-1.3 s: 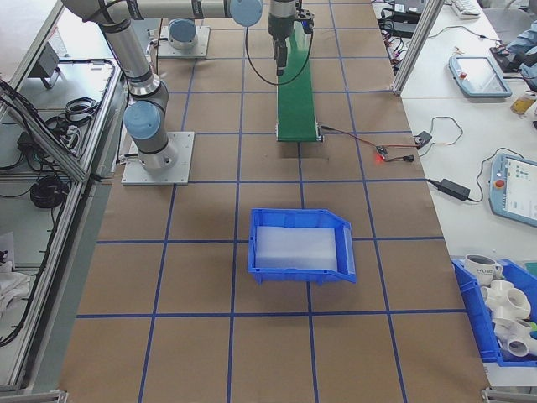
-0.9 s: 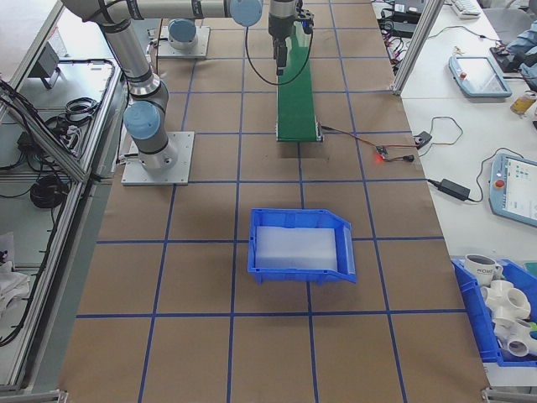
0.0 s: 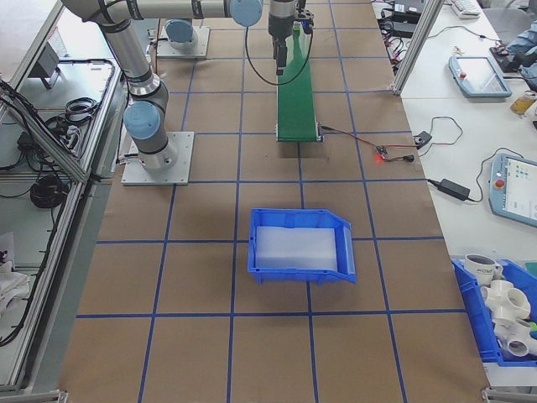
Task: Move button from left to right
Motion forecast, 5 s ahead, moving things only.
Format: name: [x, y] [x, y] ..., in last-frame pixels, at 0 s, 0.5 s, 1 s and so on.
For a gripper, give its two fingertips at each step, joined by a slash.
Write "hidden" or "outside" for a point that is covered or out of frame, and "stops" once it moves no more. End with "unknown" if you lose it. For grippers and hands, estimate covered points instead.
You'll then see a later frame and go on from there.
green-capped push button: [296, 31] [297, 35] [297, 39] hidden hidden hidden hidden hidden [300, 83] [300, 90] [301, 96]
black robot gripper: [280, 76]/[280, 71] [281, 76]/[281, 71] [284, 78]/[284, 74] [291, 86]/[291, 81] [298, 94]/[298, 89] [305, 103]/[305, 98] [305, 104]/[305, 99] [303, 101]/[303, 96] stops

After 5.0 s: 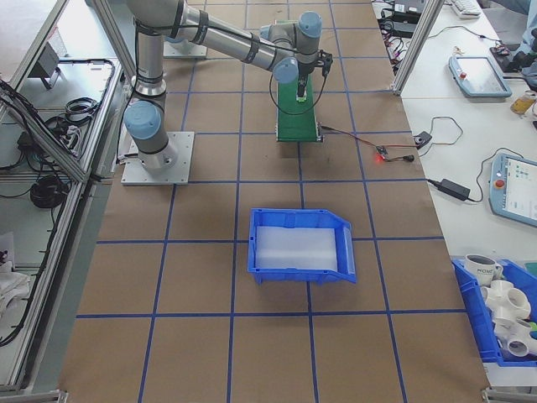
green-capped push button: [301, 97] [302, 103] [303, 110] [311, 118] [307, 157] [303, 196] [297, 228] [293, 248] stops
black robot gripper: [301, 99]/[301, 94] [302, 106]/[302, 101] [304, 112]/[304, 108] [312, 120]/[312, 116] [307, 160]/[309, 156] [301, 198]/[307, 195] [293, 227]/[301, 228] [285, 240]/[299, 245] [275, 228]/[303, 239] [278, 177]/[298, 182] [282, 122]/[292, 122]

